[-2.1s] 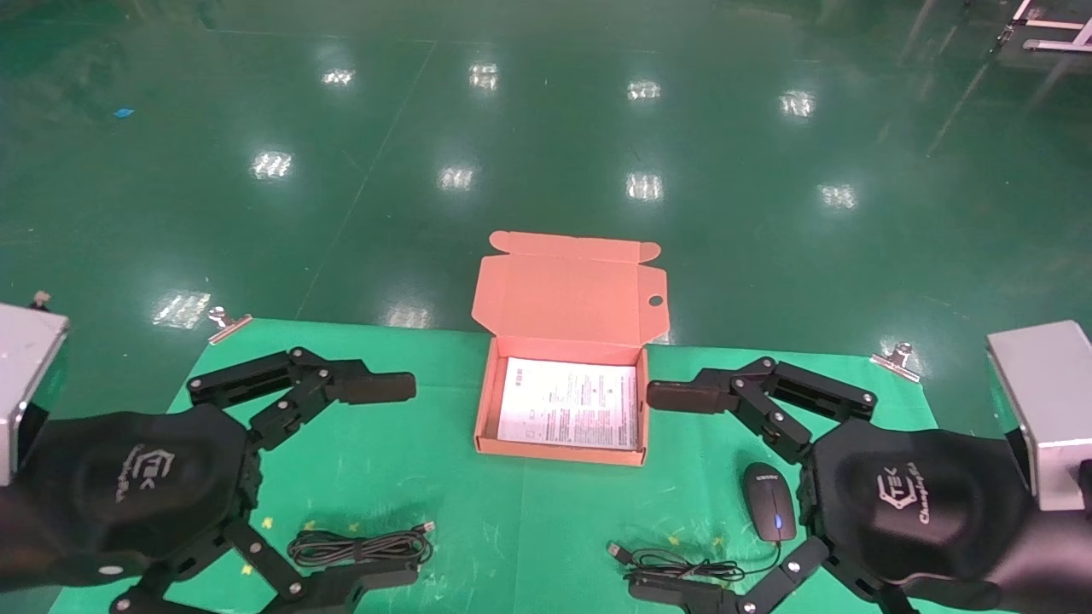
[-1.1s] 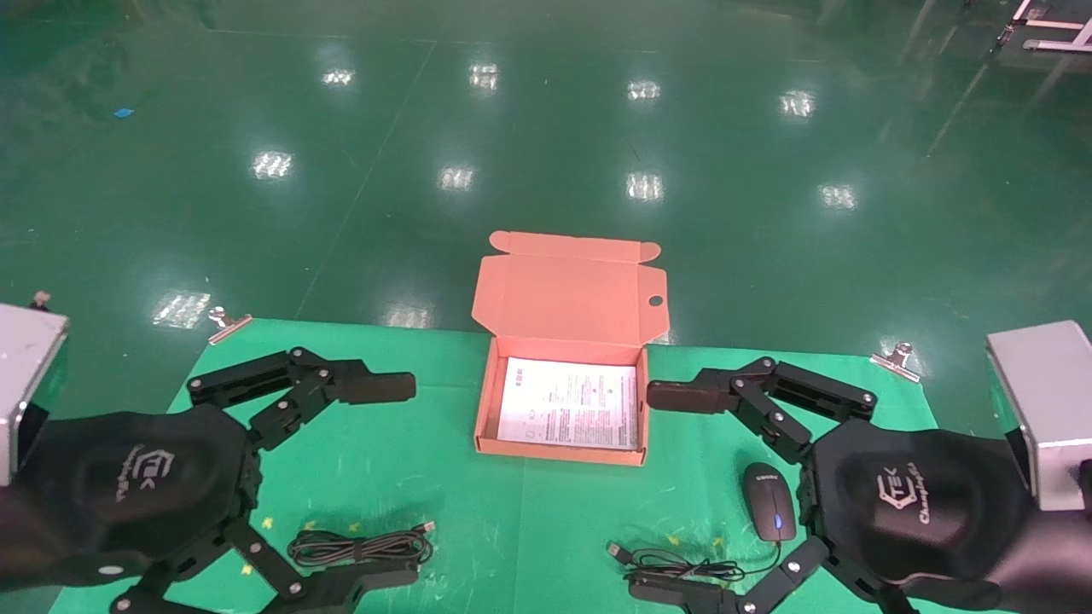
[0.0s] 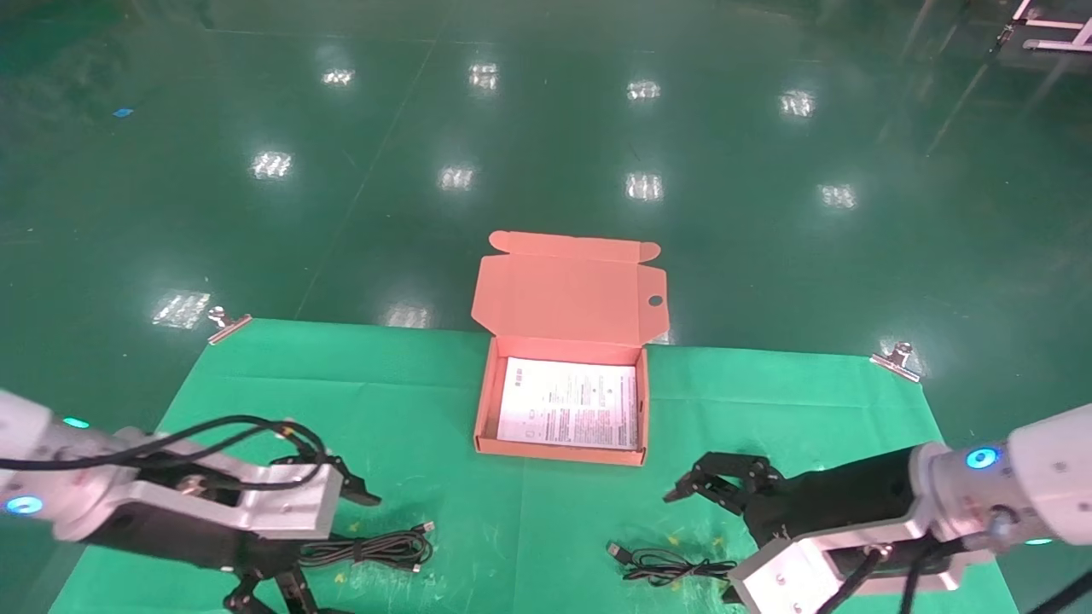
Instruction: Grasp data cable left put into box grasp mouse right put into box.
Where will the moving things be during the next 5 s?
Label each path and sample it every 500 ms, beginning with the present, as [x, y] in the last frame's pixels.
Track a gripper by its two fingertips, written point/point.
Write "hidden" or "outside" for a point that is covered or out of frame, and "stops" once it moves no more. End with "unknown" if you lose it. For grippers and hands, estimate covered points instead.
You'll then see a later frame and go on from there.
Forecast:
black coiled data cable: [360, 548] [360, 548] [360, 548] [360, 548] [360, 548] [361, 546] [362, 544] [343, 541] [363, 424] [383, 307] [384, 222]
black wired mouse: [768, 501] [768, 501] [768, 501] [768, 501] [768, 501] [768, 501] [768, 501] [764, 500] [701, 406] [638, 312] [584, 248]
robot's left gripper: outside/[371, 527] [319, 593]/[340, 515] [334, 593]/[342, 521] [341, 586]/[343, 518] [340, 583]/[340, 519] [343, 575]/[343, 527] [346, 562]/[346, 541] [328, 535]/[328, 528] [330, 388]/[329, 381] [377, 258]/[376, 252] [364, 245]/[363, 238]
robot's right gripper: [719, 596]/[674, 516] [736, 595]/[690, 529] outside/[685, 544] [719, 606]/[691, 537] [720, 600]/[695, 535] [714, 593]/[695, 542] [706, 578]/[698, 557] [720, 519]/[718, 513] [702, 305]/[702, 301] [591, 155]/[592, 150] [563, 138]/[564, 132]

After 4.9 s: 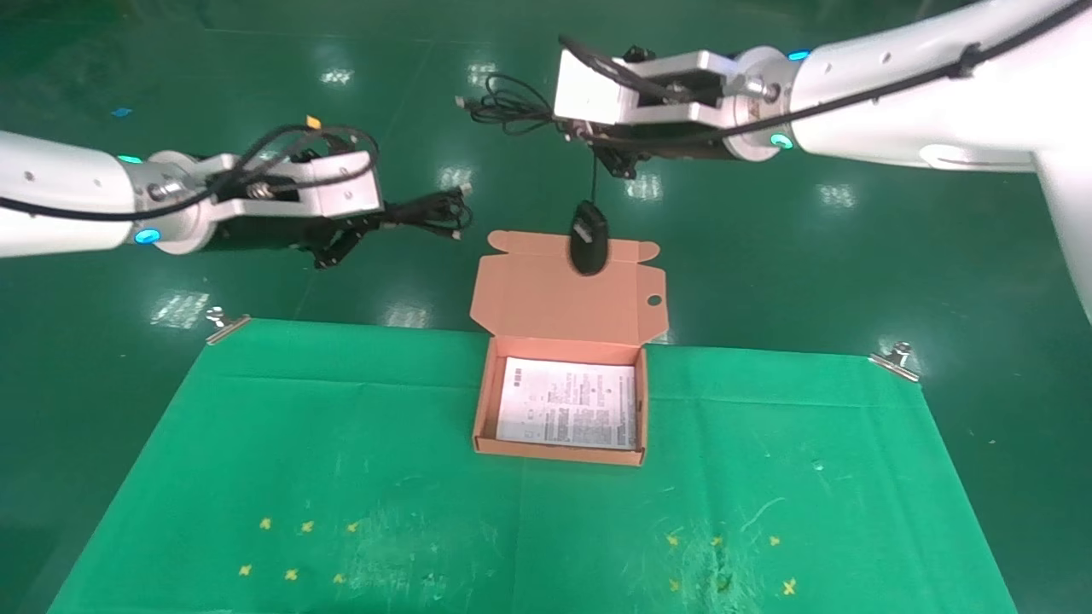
black coiled data cable: [399, 213] [324, 258] [291, 268] [264, 276] [302, 289] [417, 328] [489, 345] [561, 363] [549, 403] stops
black wired mouse: [587, 237] [572, 290] [545, 361] [534, 423] [541, 428] [556, 428] stops
robot's left gripper: [373, 240]/[372, 233] [300, 272]/[299, 266] [235, 290]/[233, 283] [233, 291]/[231, 285] [277, 307]/[276, 301] [408, 348]/[407, 342] [509, 370]/[509, 364] [540, 365]/[540, 360] [537, 355]/[537, 343] [506, 249]/[499, 215] [506, 288]/[487, 232]
robot's right gripper: [565, 130]/[566, 125] [544, 202]/[544, 197] [507, 284]/[507, 280] [530, 353]/[530, 349] [555, 376]/[556, 371] [612, 358]/[617, 341] [683, 340]/[698, 299] [709, 340]/[732, 281] [710, 337]/[734, 274] [742, 277]/[757, 206] [714, 344]/[730, 274]

